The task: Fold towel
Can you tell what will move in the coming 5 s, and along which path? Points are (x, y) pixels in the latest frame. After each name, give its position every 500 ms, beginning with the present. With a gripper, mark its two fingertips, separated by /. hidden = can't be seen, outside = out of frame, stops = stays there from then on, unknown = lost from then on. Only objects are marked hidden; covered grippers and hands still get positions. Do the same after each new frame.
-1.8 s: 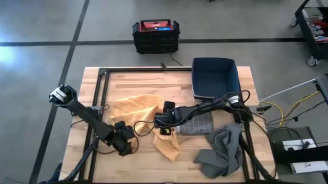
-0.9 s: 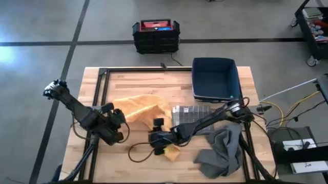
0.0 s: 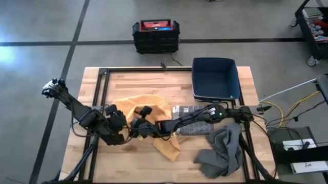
yellow towel: (148, 121) (148, 121) (149, 135) (149, 147) (146, 150) (142, 152) (139, 154) (139, 150) (139, 150) (147, 155) (145, 155)
folded grey checked towel: (193, 120) (193, 120) (193, 120) (193, 120) (193, 120) (193, 119) (192, 115) stops
left gripper: (126, 118)/(127, 120) (125, 117)/(126, 119) (126, 136)/(127, 138) (129, 149)/(130, 151) (134, 136)/(137, 142) (128, 133)/(129, 135) (118, 140)/(119, 142) (125, 128)/(127, 132) (130, 124)/(128, 132) (132, 128)/(129, 132) (145, 141)/(145, 143)
right gripper: (134, 111)/(130, 121) (136, 117)/(135, 119) (149, 149)/(149, 151) (162, 173)/(163, 175) (170, 159)/(171, 165) (169, 145)/(169, 147) (159, 128)/(159, 131) (157, 129)/(157, 131) (164, 140)/(164, 143) (173, 156)/(173, 158) (167, 150)/(167, 156)

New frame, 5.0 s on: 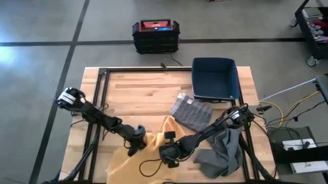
yellow towel: (145, 155) (148, 158) (150, 159) (149, 159) (143, 157) (142, 157) (143, 157) (142, 154) (140, 153) (138, 151) (137, 151)
left gripper: (145, 141)/(145, 143) (147, 145)/(148, 148) (149, 148)/(150, 151) (147, 146)/(149, 150) (141, 142)/(143, 146) (135, 125)/(138, 132) (146, 123)/(148, 127) (132, 110)/(133, 112) (131, 107)/(132, 109) (131, 104)/(132, 106) (130, 103)/(131, 104)
right gripper: (167, 150)/(167, 156) (166, 135)/(166, 141) (165, 123)/(165, 128) (161, 124)/(161, 126) (147, 120)/(147, 122) (149, 124)/(149, 126) (148, 123)/(148, 125) (149, 122)/(149, 124) (144, 125)/(144, 129) (139, 129)/(139, 135) (148, 125)/(148, 133)

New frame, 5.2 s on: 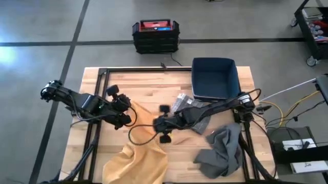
yellow towel: (137, 151) (137, 152) (137, 152) (138, 148) (140, 146) (141, 148) (141, 145) (141, 146) (141, 145) stops
left gripper: (130, 103)/(131, 104) (133, 106)/(134, 108) (134, 107)/(134, 108) (128, 102)/(129, 103) (133, 108)/(133, 109) (126, 121)/(126, 122) (126, 99)/(127, 101) (131, 101)/(132, 102) (126, 105)/(126, 111) (127, 134)/(128, 140) (137, 148)/(139, 154)
right gripper: (155, 122)/(155, 130) (153, 113)/(153, 120) (151, 113)/(152, 116) (160, 96)/(160, 98) (161, 91)/(161, 92) (163, 93)/(163, 96) (165, 98)/(164, 104) (163, 111)/(163, 118) (167, 137)/(168, 145) (163, 142)/(164, 148) (152, 146)/(153, 149)

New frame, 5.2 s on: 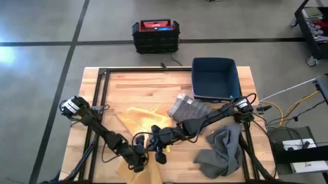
left gripper: (143, 150)/(145, 155) (136, 143)/(137, 148) (129, 136)/(130, 141) (122, 128)/(122, 134) (131, 141)/(131, 147) (134, 150)/(134, 157) (134, 150)/(134, 156) (141, 149)/(141, 153) (131, 146)/(131, 148) (119, 140)/(119, 141) (120, 143)/(120, 144)
right gripper: (146, 148)/(146, 150) (138, 140)/(138, 142) (129, 131)/(130, 133) (121, 123)/(122, 125) (145, 136)/(146, 143) (154, 152)/(155, 159) (158, 154)/(159, 161) (162, 156)/(163, 163) (156, 152)/(157, 158) (157, 148)/(158, 153) (167, 141)/(169, 146)

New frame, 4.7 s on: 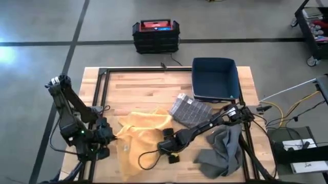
yellow towel: (142, 143) (148, 144) (145, 145) (145, 146) (145, 146) (146, 136) (146, 131) (146, 131) (149, 130) (147, 134) (145, 135)
left gripper: (117, 137)/(117, 139) (121, 146)/(121, 148) (120, 149)/(121, 154) (128, 127)/(129, 134) (131, 119)/(130, 125) (133, 113)/(132, 120) (137, 103)/(136, 109) (146, 107)/(146, 115) (148, 137)/(147, 147) (139, 125)/(138, 133) (133, 116)/(132, 122)
right gripper: (161, 148)/(162, 152) (171, 137)/(173, 143) (173, 129)/(173, 135) (162, 113)/(161, 120) (158, 110)/(158, 112) (155, 95)/(155, 98) (153, 93)/(153, 95) (153, 90)/(153, 93) (155, 86)/(154, 88) (154, 91)/(154, 94) (155, 97)/(154, 101)

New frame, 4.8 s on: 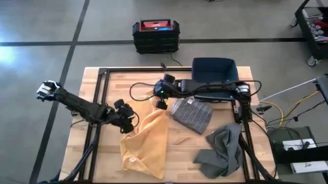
yellow towel: (146, 135) (144, 134) (143, 132) (142, 130) (141, 128) (139, 128) (138, 128) (137, 127) (136, 125) stops
left gripper: (134, 118)/(133, 124) (132, 115)/(130, 120) (129, 112)/(127, 117) (125, 111)/(124, 115) (122, 112)/(121, 115) (124, 114)/(123, 116) (125, 119)/(124, 122) (125, 124)/(124, 127) (122, 122)/(121, 125) (125, 123)/(124, 127) (126, 137)/(127, 143)
right gripper: (154, 94)/(153, 98) (156, 101)/(155, 106) (157, 108)/(157, 114) (160, 114)/(160, 120) (163, 117)/(163, 122) (151, 120)/(151, 123) (145, 122)/(146, 125) (150, 123)/(150, 126) (162, 126)/(163, 129) (163, 138)/(164, 143) (154, 145)/(155, 150)

